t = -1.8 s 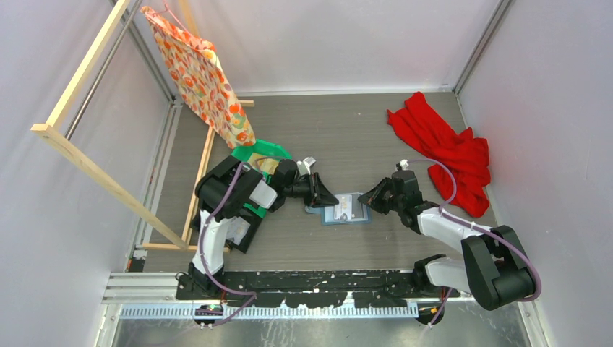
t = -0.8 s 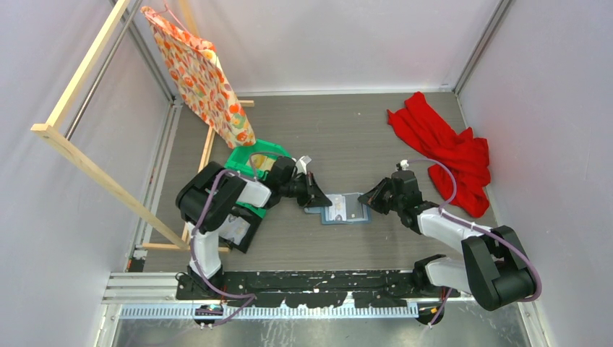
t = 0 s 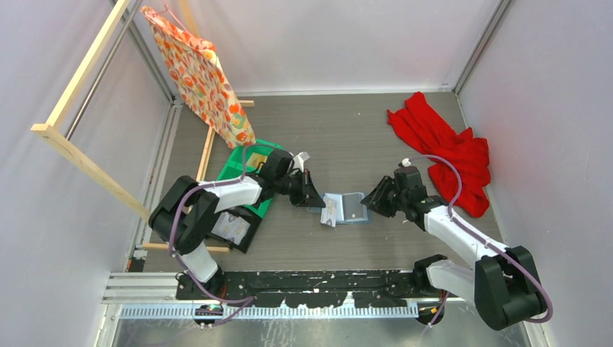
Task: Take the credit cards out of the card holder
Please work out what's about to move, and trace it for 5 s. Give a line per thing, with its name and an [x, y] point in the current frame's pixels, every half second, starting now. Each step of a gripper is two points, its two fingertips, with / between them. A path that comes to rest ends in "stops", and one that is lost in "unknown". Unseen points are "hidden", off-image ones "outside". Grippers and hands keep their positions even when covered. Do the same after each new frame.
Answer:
white credit card: [329, 213] [333, 207] [333, 200] [331, 197] [330, 198] [319, 201] [286, 204] [247, 207] [230, 220] stops
robot's left gripper: [324, 205]/[324, 205] [327, 196]/[327, 196] [327, 193]/[327, 192] [326, 189]/[326, 189] [325, 191]/[325, 191] [306, 171]/[316, 170] [273, 149]/[286, 148] [248, 151]/[262, 149] [247, 157]/[262, 155] [248, 160]/[262, 158] [261, 164]/[274, 161]
robot's right gripper: [362, 202]/[368, 206] [345, 189]/[353, 198] [339, 190]/[341, 196] [338, 192]/[339, 195] [338, 197]/[338, 197] [330, 197]/[330, 197] [281, 206]/[281, 206] [245, 206]/[245, 206] [235, 218]/[235, 218] [231, 219]/[240, 224] [260, 212]/[273, 216]

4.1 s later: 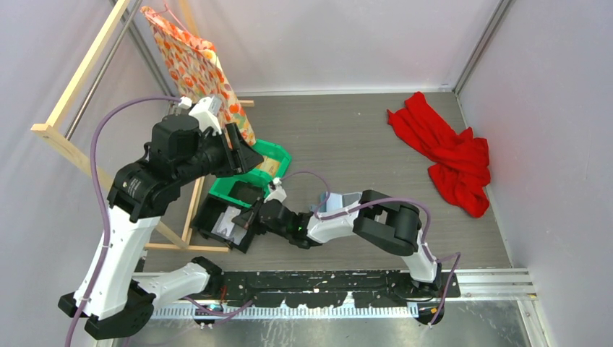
robot's left gripper: [247, 158]/[262, 156] [248, 161]/[262, 159] [265, 166]/[278, 164] [317, 197]/[325, 195] [338, 201]/[345, 198] [331, 207]/[337, 204] [329, 210]/[335, 208] [329, 210]/[334, 208] [329, 211]/[335, 209] [319, 205]/[325, 203] [317, 197]/[319, 197]
robot's right gripper: [234, 219]/[234, 219] [232, 219]/[242, 224] [269, 209]/[281, 213] [367, 193]/[375, 199] [363, 207]/[368, 210] [357, 204]/[361, 207] [358, 202]/[363, 206] [356, 204]/[361, 207] [351, 205]/[356, 208] [335, 205]/[340, 208] [334, 200]/[341, 203]

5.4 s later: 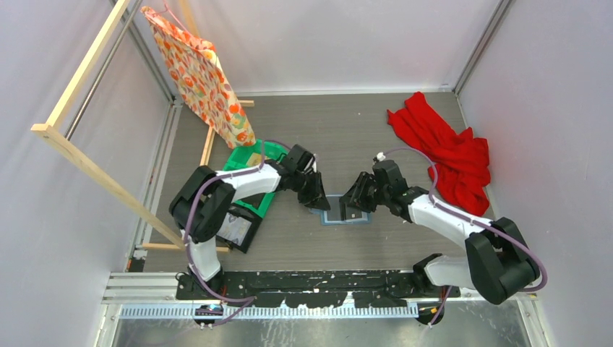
robot's left gripper: [327, 208]/[329, 207] [324, 213]/[326, 212] [323, 212]/[325, 212] [323, 212]/[324, 212] [313, 212]/[317, 211] [316, 206]/[323, 203] [321, 208]/[329, 205] [326, 209]/[333, 206] [335, 205]/[336, 204] stops

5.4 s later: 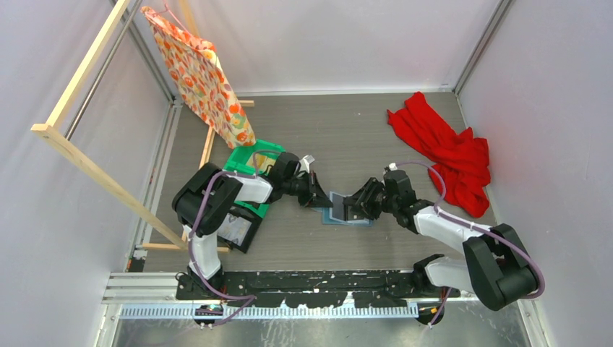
robot's left gripper: [332, 204]/[332, 204] [330, 204]/[330, 204] [333, 201]/[333, 200] [319, 207]/[321, 206] [328, 208]/[329, 207] [324, 212]/[326, 212] [325, 212]/[326, 212] [330, 211]/[331, 210] [323, 210]/[326, 209] [317, 212]/[320, 211] [339, 200]/[346, 199]
robot's right gripper: [345, 201]/[351, 208] [341, 200]/[347, 206] [342, 197]/[348, 204] [344, 198]/[351, 204] [347, 199]/[355, 206] [335, 200]/[343, 206] [338, 201]/[347, 207] [340, 202]/[350, 208] [344, 203]/[354, 209] [346, 200]/[356, 206] [356, 199]/[368, 205]

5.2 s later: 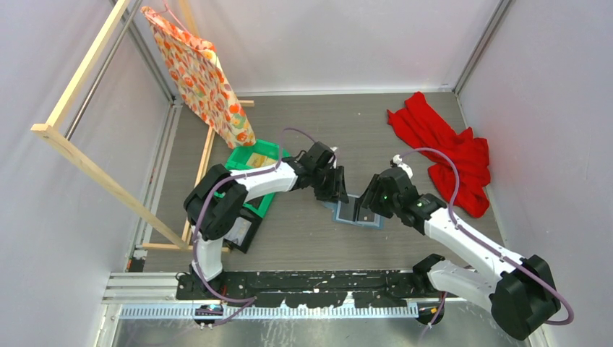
blue card holder: [358, 211] [361, 211] [363, 211] [367, 212] [368, 212] [368, 212] [368, 212] [372, 212] [378, 213] [381, 213] [383, 214]
robot's left gripper: [338, 201]/[348, 201] [336, 208]/[344, 208] [338, 209]/[345, 209] [341, 213]/[347, 213] [343, 209]/[351, 210] [343, 209]/[352, 210] [345, 212]/[352, 212] [353, 210]/[356, 210] [359, 212]/[361, 212] [363, 213]/[364, 213] [357, 217]/[357, 217]
robot's right gripper: [359, 201]/[371, 206] [362, 206]/[375, 211] [363, 210]/[375, 215] [363, 211]/[376, 217] [365, 210]/[378, 216] [366, 210]/[379, 215] [366, 210]/[379, 215] [363, 210]/[376, 216] [364, 215]/[376, 221] [364, 214]/[376, 221] [370, 211]/[382, 218]

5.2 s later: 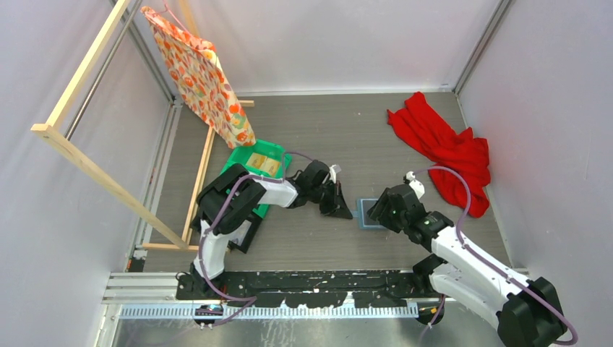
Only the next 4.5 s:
robot's left gripper: [352, 217]/[352, 217] [364, 205]/[364, 205] [362, 213]/[362, 213] [361, 213]/[361, 213] [360, 212]/[361, 212] [360, 213]/[360, 213] [357, 212]/[357, 212] [342, 211]/[342, 211] [348, 219]/[350, 219] [350, 212]/[355, 211]
robot's right gripper: [369, 212]/[382, 219] [371, 202]/[384, 209] [369, 198]/[381, 206] [367, 202]/[380, 210] [368, 205]/[383, 211] [366, 209]/[383, 214] [363, 209]/[381, 216] [373, 200]/[391, 209] [382, 202]/[399, 211] [381, 201]/[398, 210]

